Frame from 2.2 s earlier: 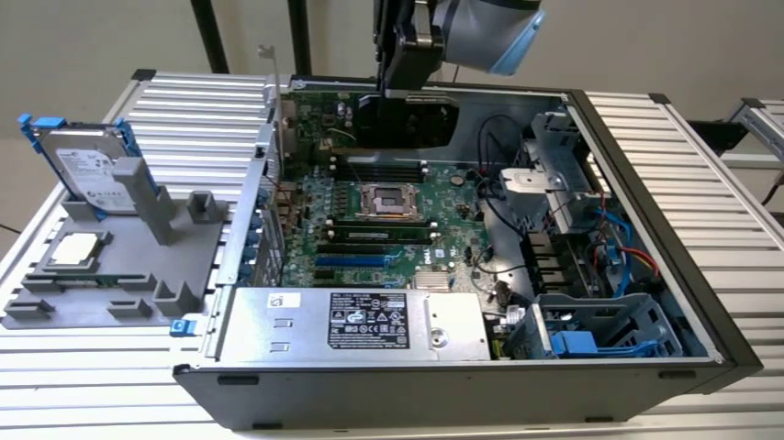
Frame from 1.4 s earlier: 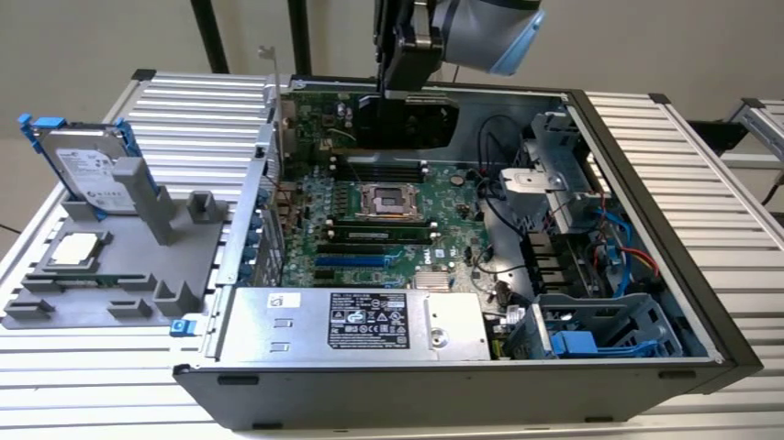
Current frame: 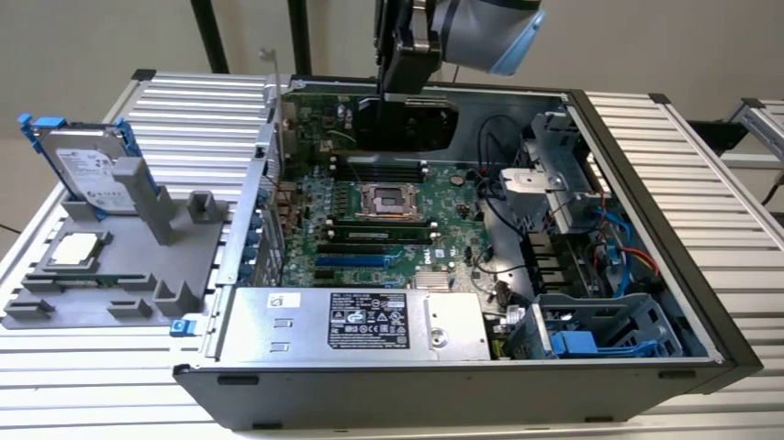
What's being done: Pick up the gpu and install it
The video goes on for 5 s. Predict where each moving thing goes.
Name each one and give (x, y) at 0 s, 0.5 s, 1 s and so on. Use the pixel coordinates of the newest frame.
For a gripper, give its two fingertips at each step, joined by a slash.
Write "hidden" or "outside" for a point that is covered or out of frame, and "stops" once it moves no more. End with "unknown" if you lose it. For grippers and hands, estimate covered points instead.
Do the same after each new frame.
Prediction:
graphics card with black cooler: (366, 122) (367, 126) (368, 130) (369, 134) (370, 138) (372, 142) (372, 146) (373, 149) (373, 152) (374, 155) (374, 158)
gripper: (387, 111)/(387, 111) (388, 116)/(388, 116) (389, 120)/(389, 120) (390, 124)/(390, 124) (391, 128)/(391, 128) (391, 132)/(391, 132) (391, 136)/(391, 136) (392, 139)/(392, 139) (392, 142)/(392, 142) stops

